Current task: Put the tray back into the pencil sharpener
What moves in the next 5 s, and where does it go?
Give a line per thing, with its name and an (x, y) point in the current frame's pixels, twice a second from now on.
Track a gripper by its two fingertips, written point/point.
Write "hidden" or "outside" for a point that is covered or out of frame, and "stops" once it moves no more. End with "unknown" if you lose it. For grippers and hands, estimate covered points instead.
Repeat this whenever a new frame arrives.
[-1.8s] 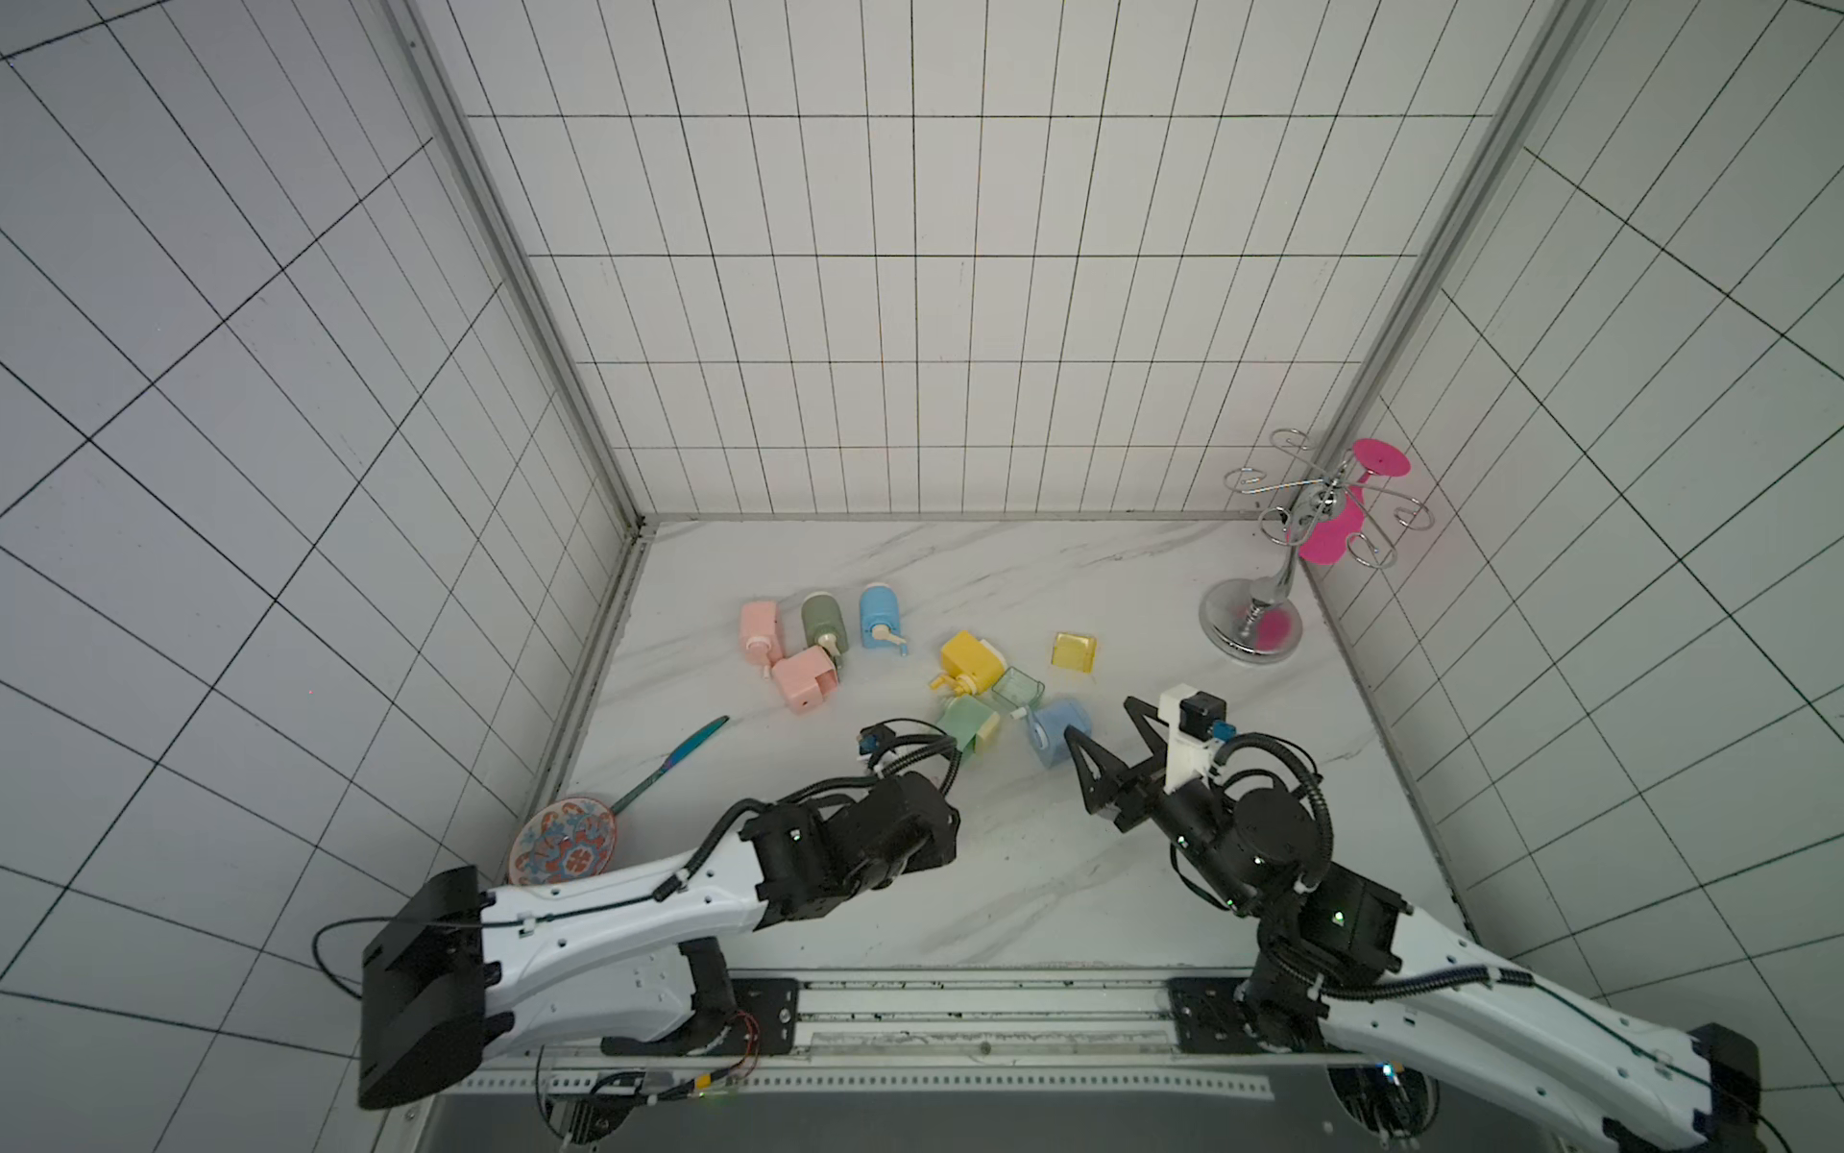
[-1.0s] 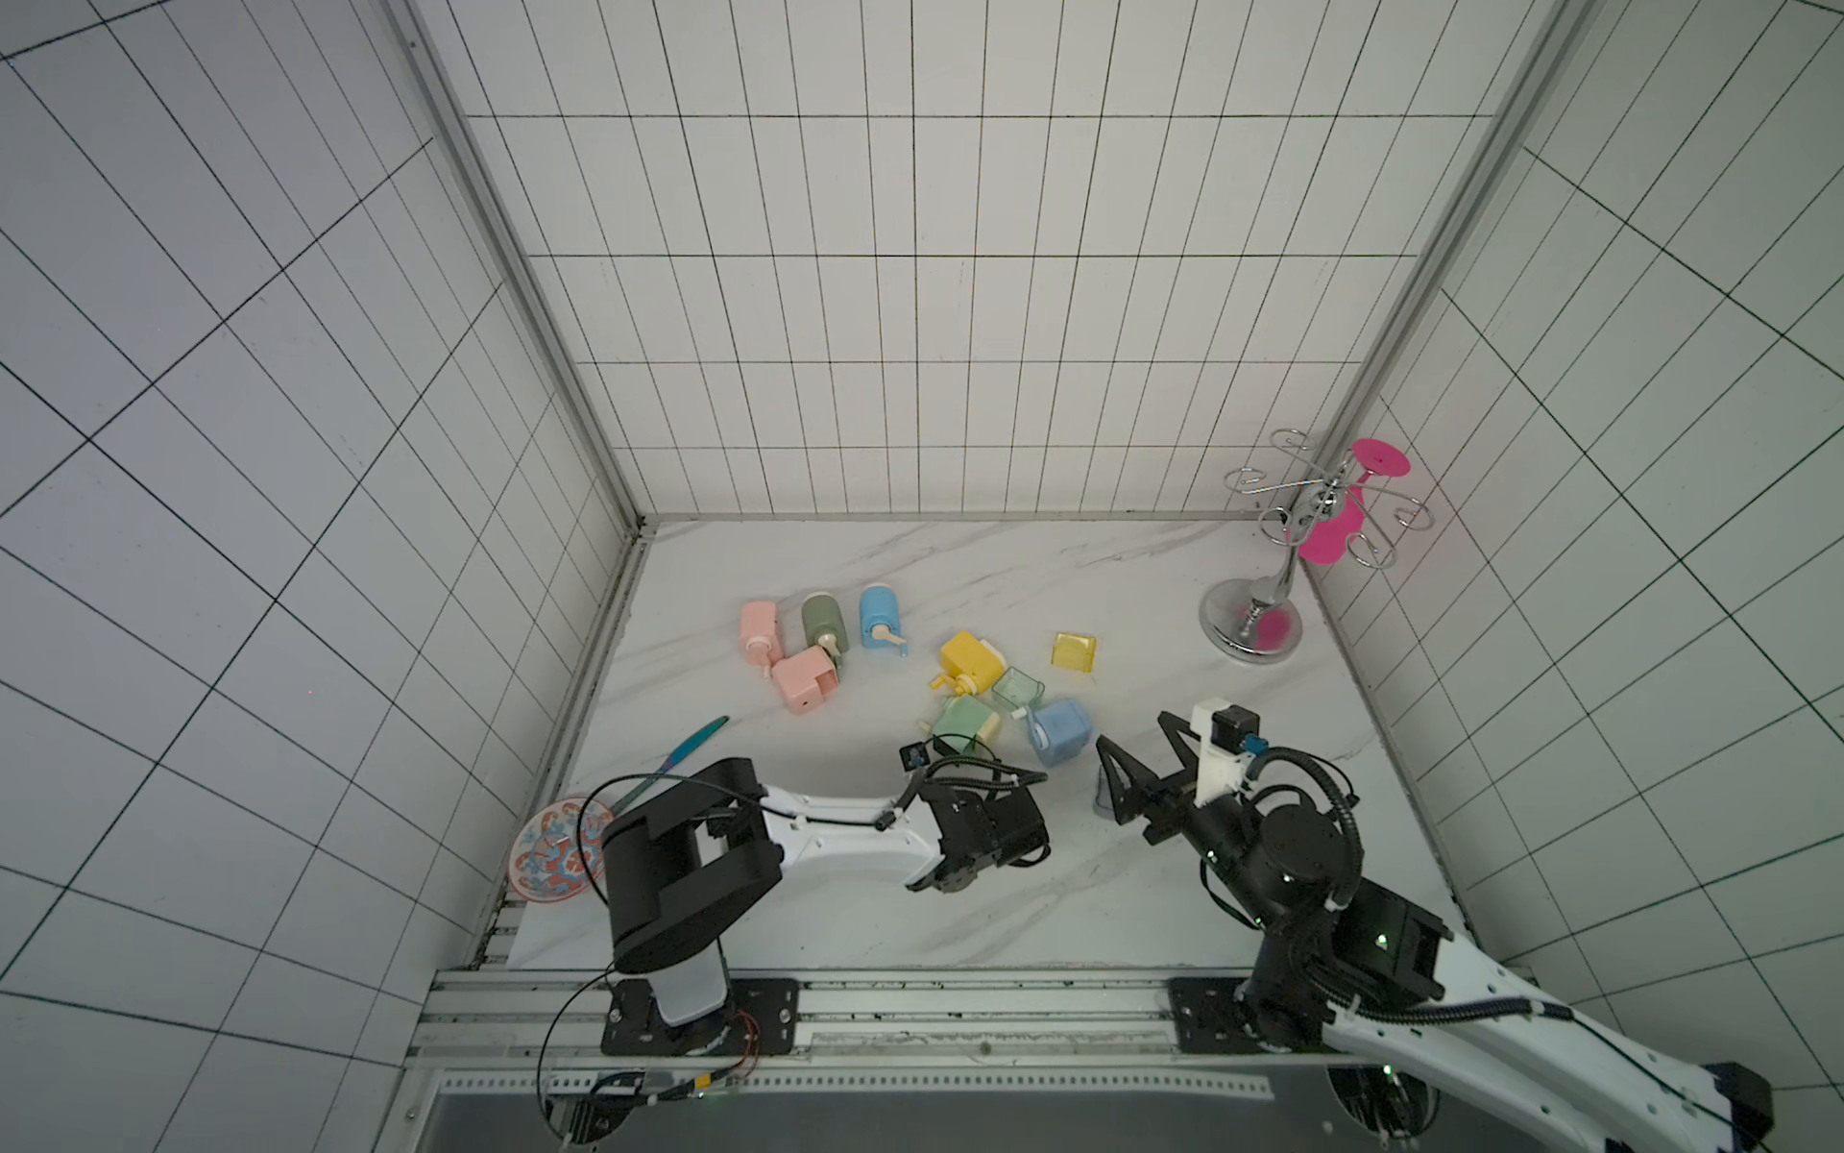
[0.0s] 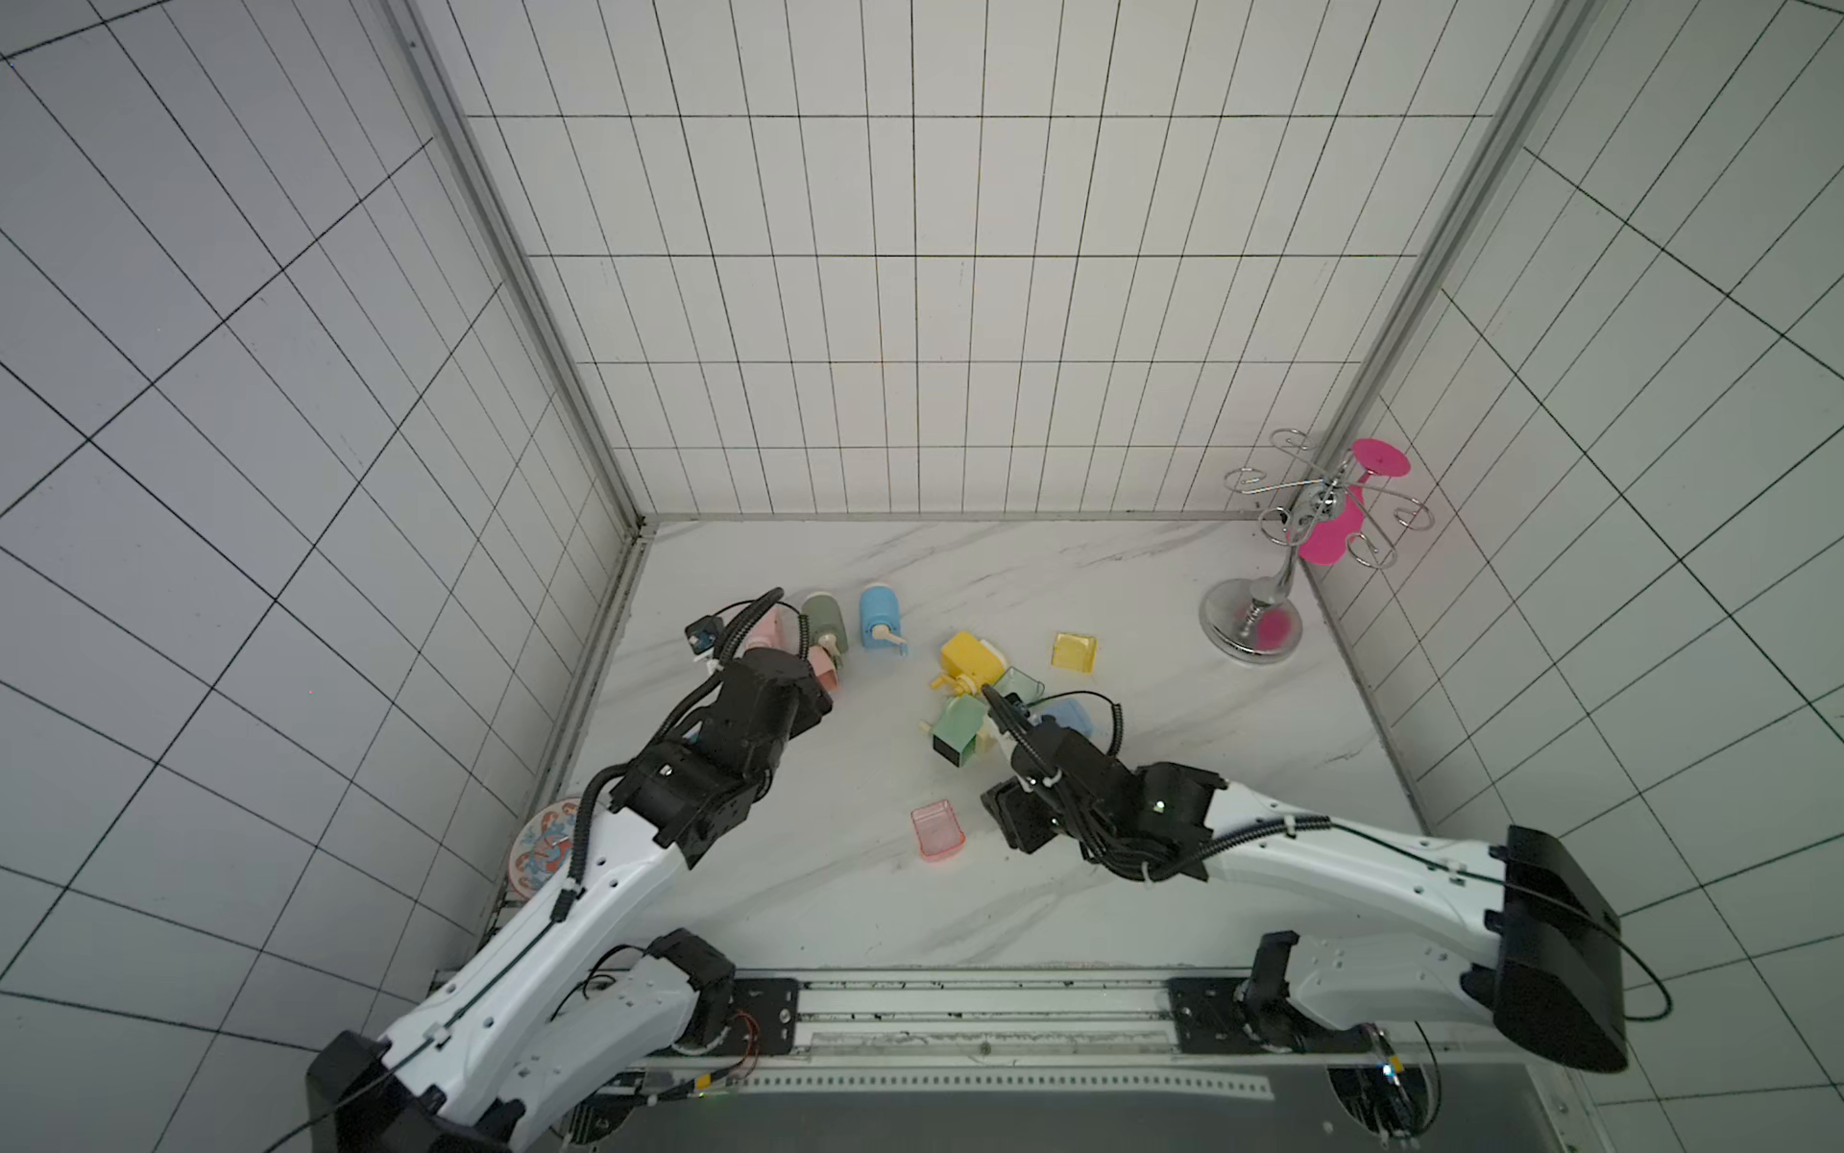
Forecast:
translucent pink tray: (936, 830) (936, 830) (939, 832) (955, 834) (989, 841) stops
left gripper: (798, 686)/(827, 706) (767, 681)/(796, 708) (749, 676)/(777, 709) (750, 667)/(776, 705) (757, 661)/(780, 701) (762, 662)/(783, 704) (772, 663)/(798, 704) (795, 663)/(831, 698) (802, 666)/(844, 695) (795, 669)/(838, 695) (787, 703)/(830, 715)
right gripper: (982, 798)/(1011, 842) (947, 807)/(972, 847) (926, 813)/(950, 851) (944, 811)/(974, 847) (981, 828)/(1020, 847) (979, 828)/(1026, 845) (977, 798)/(1027, 827) (992, 773)/(1039, 816) (1007, 765)/(1050, 814) stops

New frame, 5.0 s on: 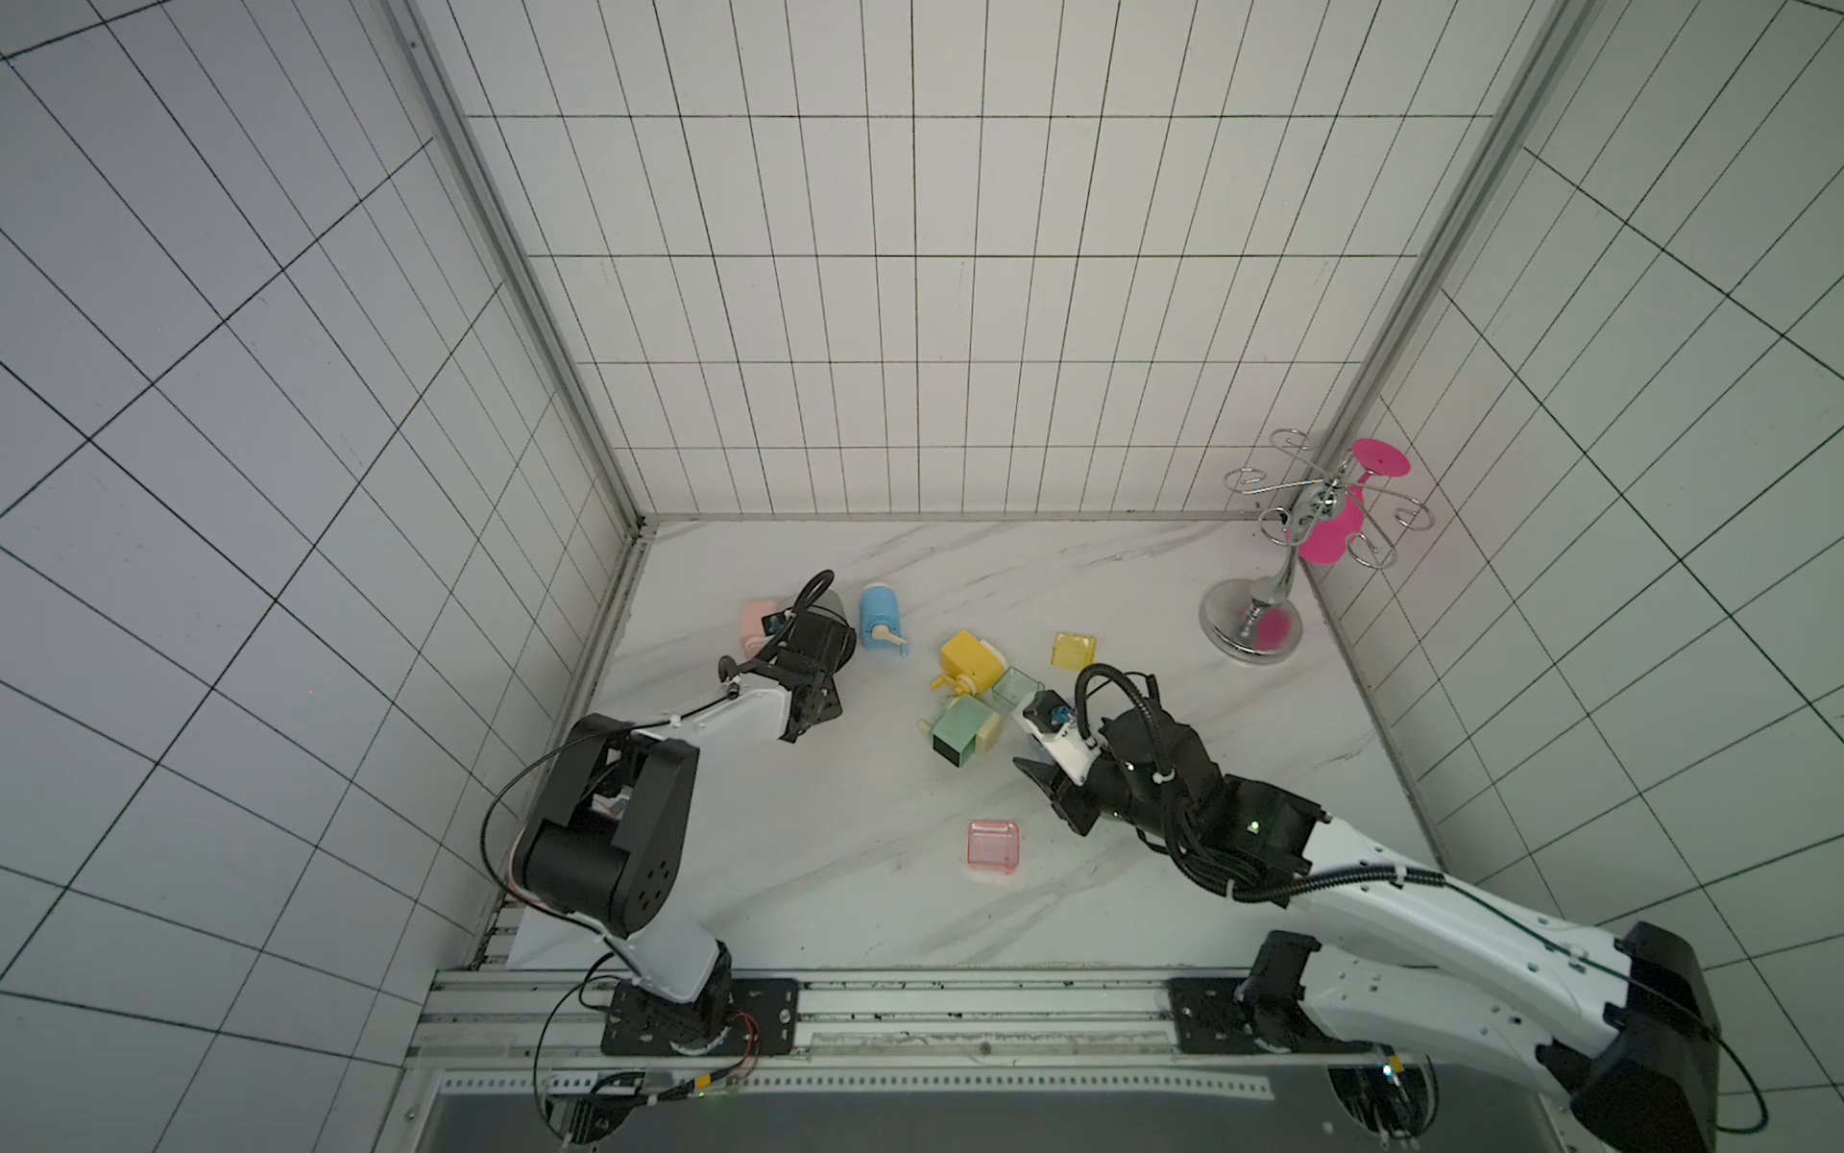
left gripper: (787, 703)/(830, 715) (859, 787)/(882, 819) (885, 811)/(908, 845) (846, 756)/(861, 804) (803, 719)/(815, 766) (792, 714)/(802, 755) (797, 711)/(805, 755) (801, 709)/(807, 755) (833, 709)/(818, 770) (876, 738)/(850, 787) (876, 743)/(854, 783)
right gripper: (1014, 758)/(1057, 810) (1014, 758)/(1057, 810) (1014, 758)/(1057, 810) (978, 798)/(994, 841) (928, 801)/(935, 847) (902, 790)/(912, 838) (893, 790)/(904, 831) (885, 790)/(896, 824) (902, 764)/(908, 810) (890, 738)/(899, 790) (889, 734)/(895, 788)

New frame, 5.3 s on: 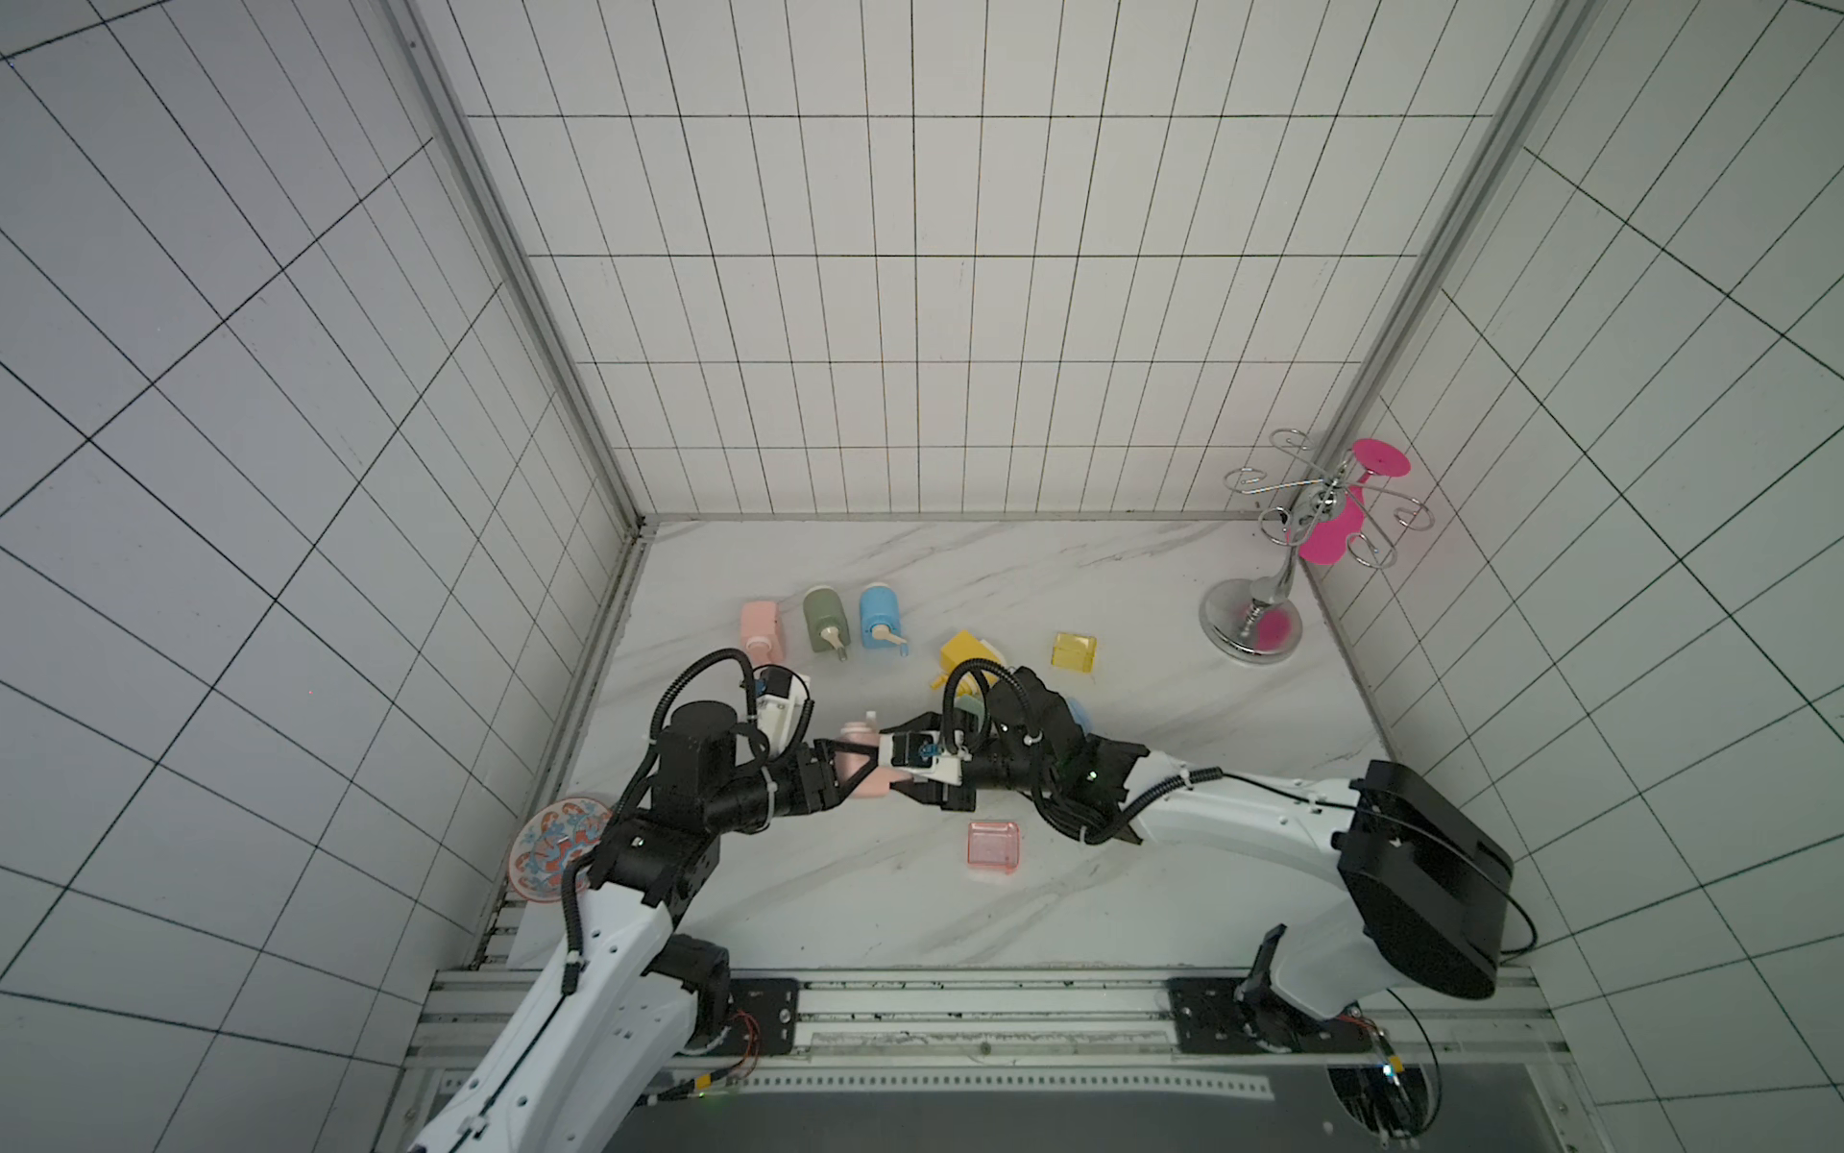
pink pencil sharpener: (870, 761) (876, 761) (871, 776) (866, 792) (862, 807) (862, 805) (862, 803) (862, 801) (862, 804) (864, 807) (885, 822)
left gripper: (876, 747)/(856, 781) (879, 749)/(862, 781) (865, 777)/(869, 788) (852, 805)/(877, 795) (838, 833)/(885, 801) (806, 761)/(841, 757) (774, 689)/(798, 713) (751, 651)/(768, 693) (749, 661)/(761, 706) (757, 663)/(764, 709) (771, 662)/(772, 711)
right gripper: (888, 732)/(893, 787) (902, 700)/(893, 790) (945, 703)/(926, 792) (988, 706)/(959, 794) (1032, 709)/(991, 796) (991, 748)/(957, 818) (950, 787)/(922, 840) (897, 810)/(877, 851) (856, 802)/(842, 842) (865, 790)/(855, 832) (899, 800)/(889, 843)

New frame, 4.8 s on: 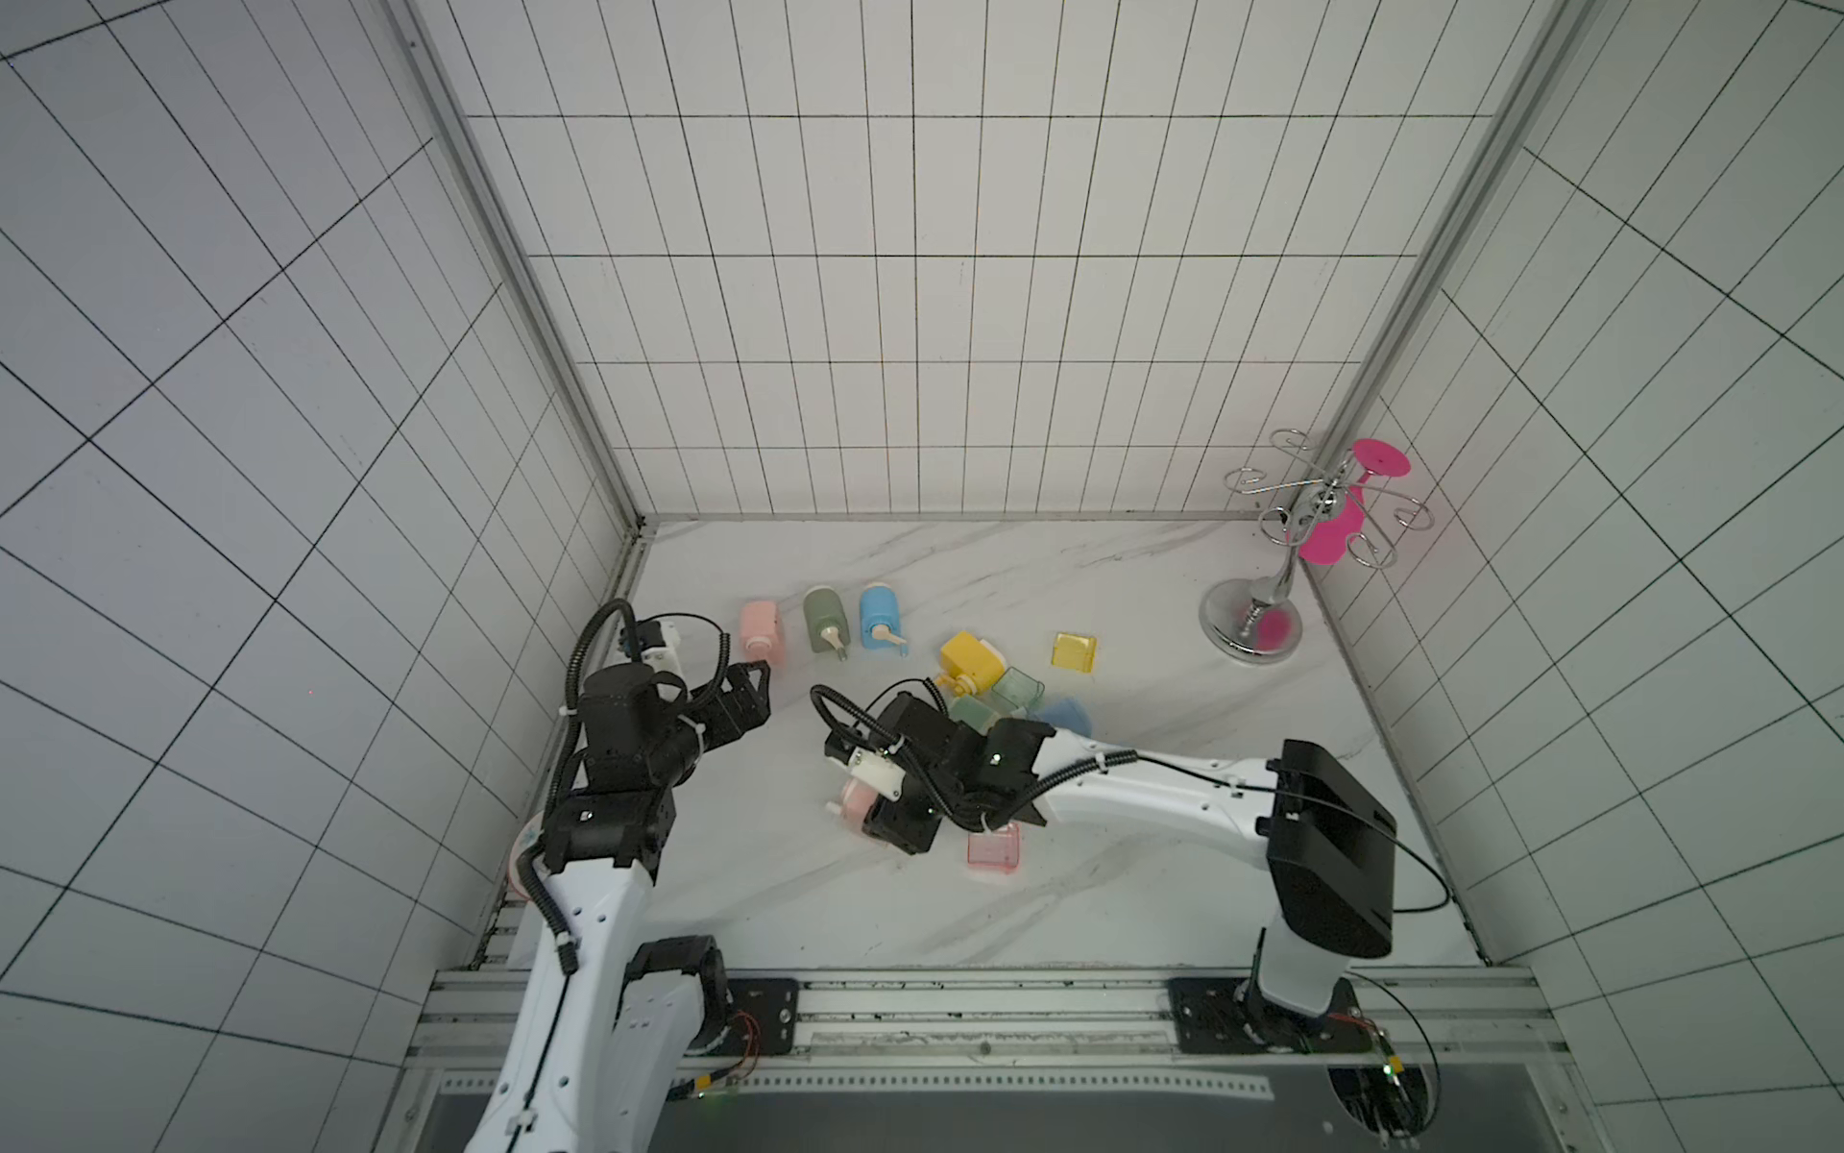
pink pencil sharpener: (867, 807) (902, 837) (905, 841) (908, 845) (908, 845) (910, 845) (913, 847) (916, 845) (913, 842) (933, 842) (954, 842)
left gripper: (764, 663)/(769, 709) (781, 661)/(777, 714) (794, 666)/(786, 725) (807, 672)/(795, 735) (901, 791)/(866, 846) (918, 820)/(902, 883) (919, 824)/(910, 885) (921, 822)/(911, 880) (919, 819)/(911, 876) (936, 816)/(925, 873) (957, 816)/(948, 871)
right gripper: (879, 790)/(867, 830) (920, 811)/(911, 858) (925, 815)/(915, 866) (931, 819)/(919, 873) (1017, 775)/(1033, 819) (1028, 789)/(1040, 827) (1016, 812)/(1022, 837) (1000, 825)/(1011, 846) stops

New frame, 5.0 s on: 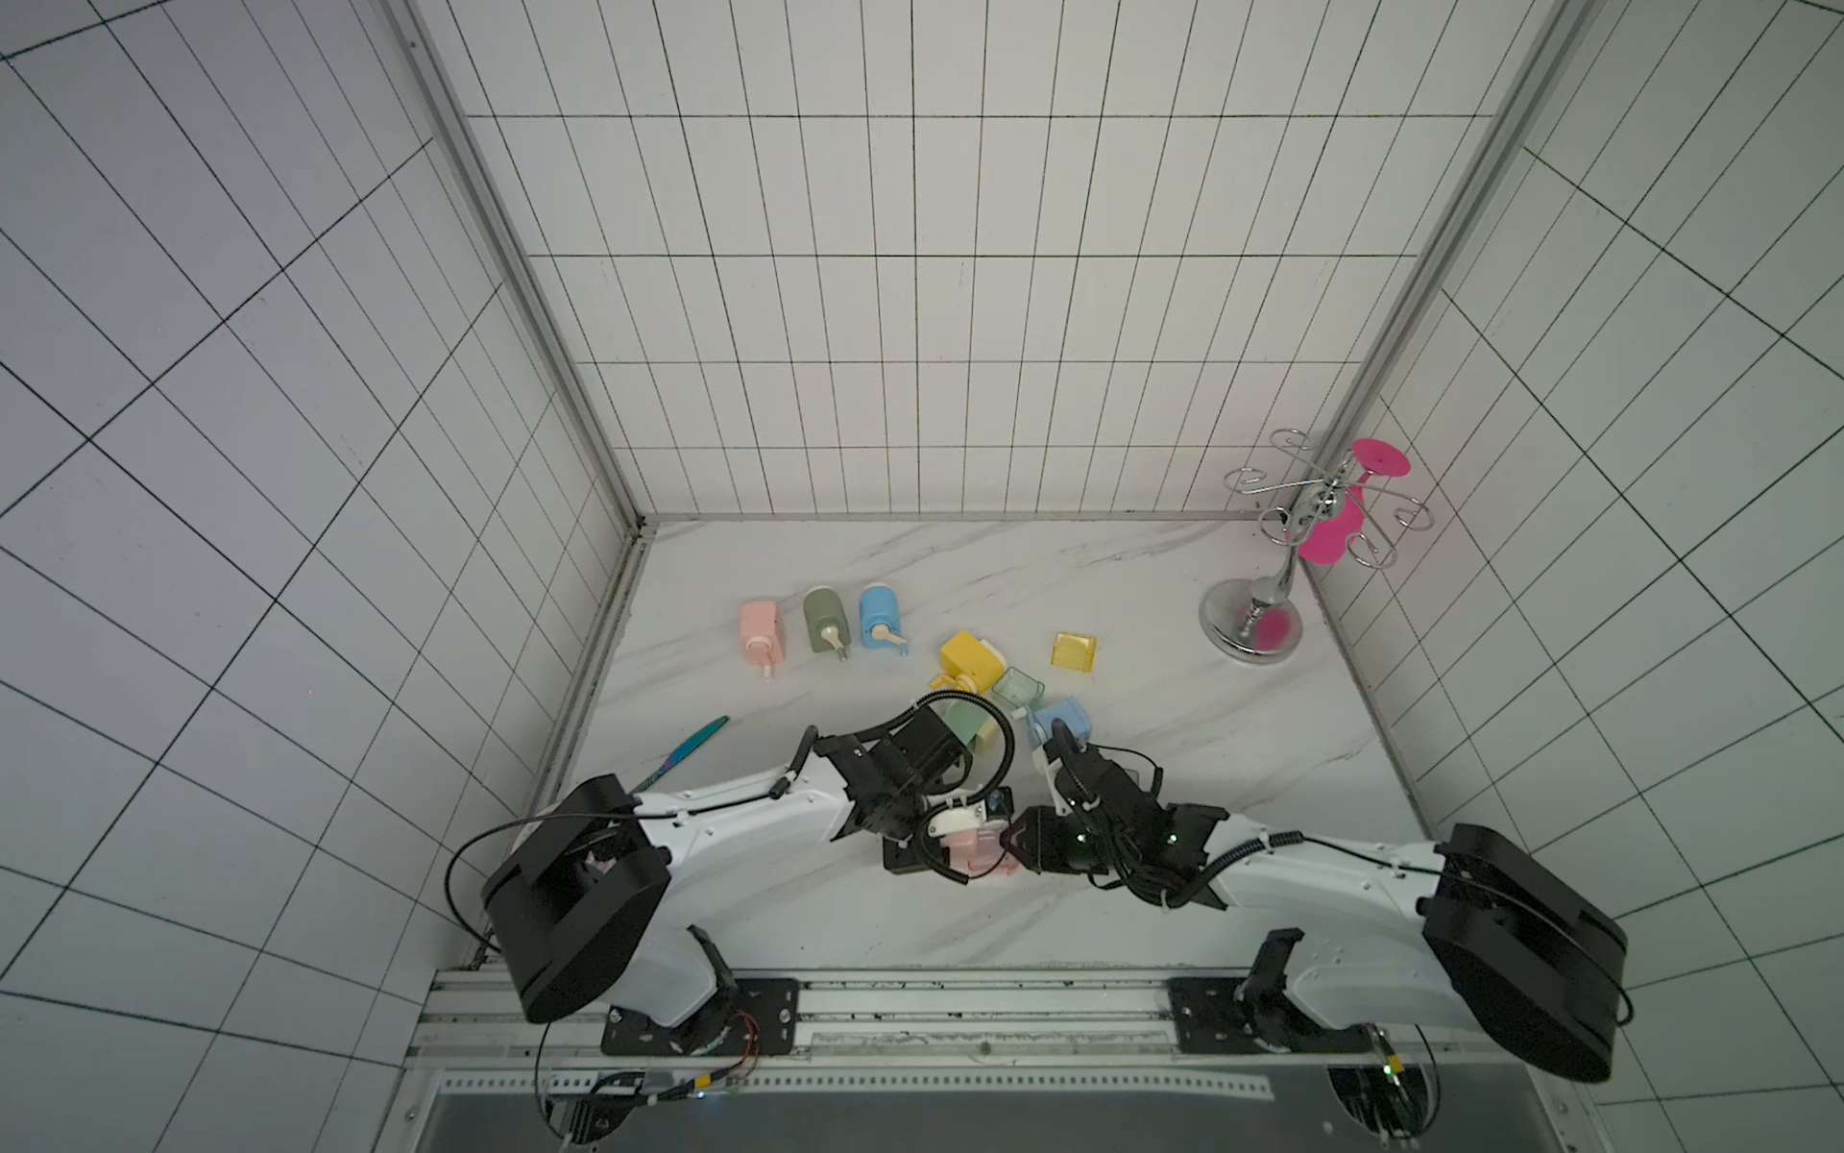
translucent pink tray: (997, 847) (998, 847) (1000, 847) (1002, 847) (996, 845) (992, 845) (989, 845) (981, 845) (973, 841) (947, 782) hidden
pink pencil sharpener: (954, 842) (955, 842) (957, 842) (957, 842) (959, 842) (959, 842) (959, 842) (959, 842) (959, 838) (935, 782) (872, 717)
left gripper: (957, 816)/(948, 871) (958, 816)/(949, 871) (959, 816)/(951, 871) (959, 816)/(951, 871) (962, 816)/(953, 871) (962, 816)/(954, 871) (962, 816)/(954, 871) (962, 816)/(954, 871) (964, 812)/(955, 865) (941, 758)/(932, 812) (861, 711)/(887, 735)
right gripper: (1003, 833)/(1011, 850) (1006, 834)/(1014, 852) (1008, 836)/(1017, 853) (1011, 836)/(1019, 853) (1002, 834)/(1011, 851) (1014, 825)/(1023, 842) (1006, 829)/(1014, 846) (990, 835)/(999, 852) (996, 827)/(1004, 845) (1054, 809)/(1065, 828) (1089, 805)/(1101, 825)

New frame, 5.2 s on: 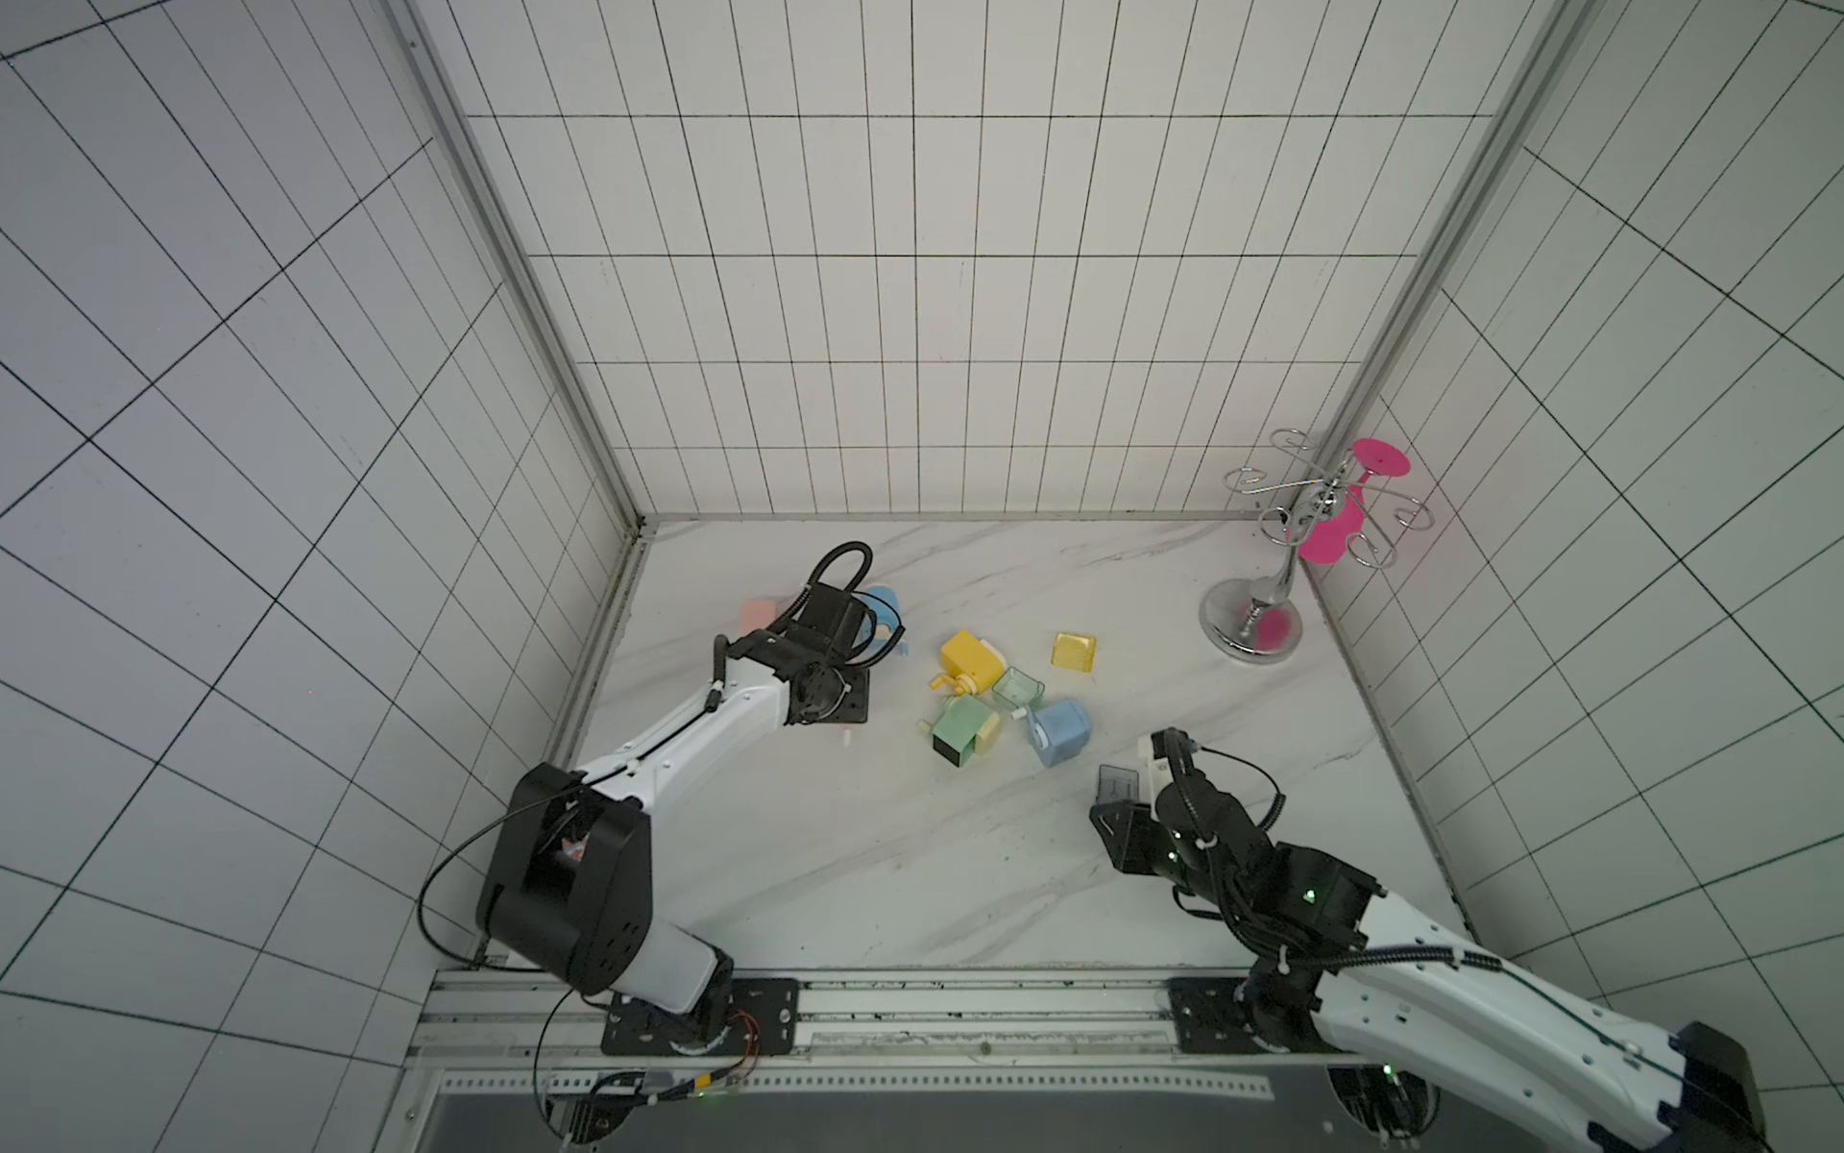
left gripper: (818, 703)/(867, 706) (808, 691)/(863, 692) (802, 687)/(860, 687) (798, 687)/(862, 685) (796, 677)/(861, 676) (811, 640)/(831, 681) (806, 638)/(817, 691) (799, 640)/(806, 699) stops
right gripper: (1089, 807)/(1101, 827) (1089, 807)/(1101, 827) (1089, 807)/(1101, 827) (1089, 807)/(1101, 827) (1088, 807)/(1101, 830) (1064, 802)/(1086, 840) (1006, 774)/(1037, 806) (948, 744)/(987, 769) (934, 749)/(975, 771) (931, 764)/(973, 783) (928, 778)/(971, 796)

